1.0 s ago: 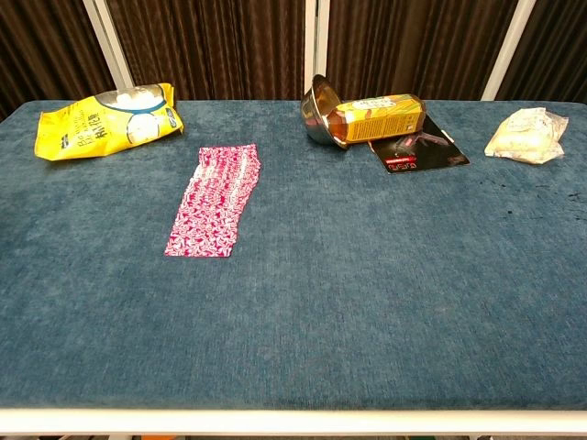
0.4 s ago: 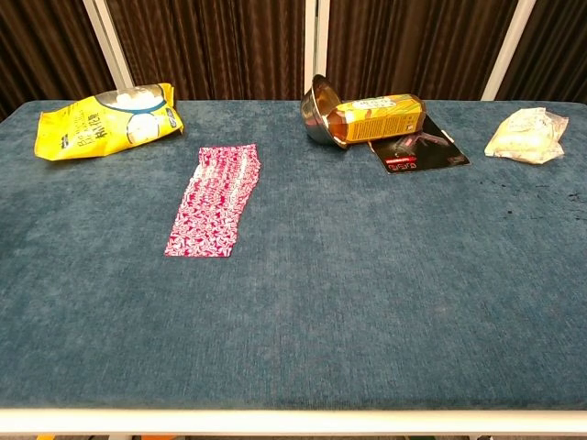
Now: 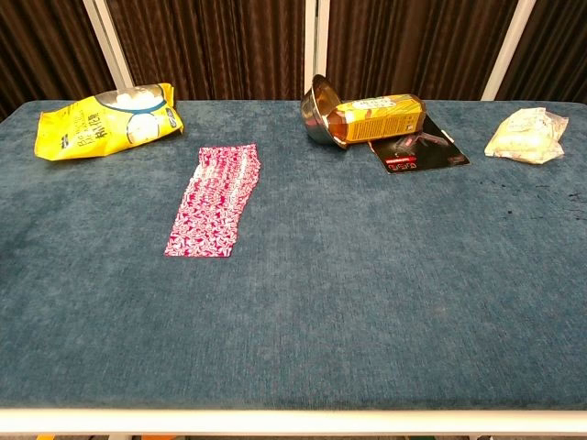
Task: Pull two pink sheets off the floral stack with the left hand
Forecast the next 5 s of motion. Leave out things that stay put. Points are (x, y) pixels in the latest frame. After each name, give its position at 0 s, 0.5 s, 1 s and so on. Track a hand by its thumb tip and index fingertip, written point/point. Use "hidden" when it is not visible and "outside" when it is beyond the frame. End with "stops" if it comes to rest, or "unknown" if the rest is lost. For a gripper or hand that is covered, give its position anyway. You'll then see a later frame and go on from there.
pink floral sheet: (201, 241) (201, 241) (201, 241) (201, 241) (197, 241) (176, 241) (137, 246) (106, 246) (99, 245) stops
left robot hand: outside (30, 236)/(84, 159) (124, 273)/(176, 226) (136, 274)/(185, 238) (139, 272)/(186, 239) (118, 275)/(165, 239) (85, 274)/(134, 239) (72, 262)/(122, 229) (99, 252)/(147, 219) (137, 257)/(183, 228) (145, 270)/(193, 241)

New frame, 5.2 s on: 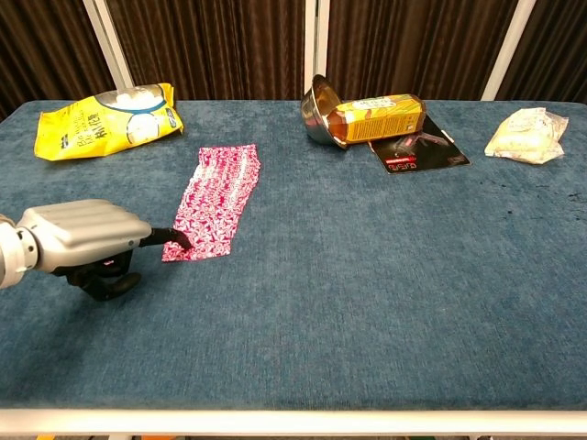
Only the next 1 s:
pink floral sheet: (197, 243) (194, 272) (194, 288)
left robot hand: (139, 277)/(190, 247) (128, 310)/(186, 280) (127, 275)/(185, 245)

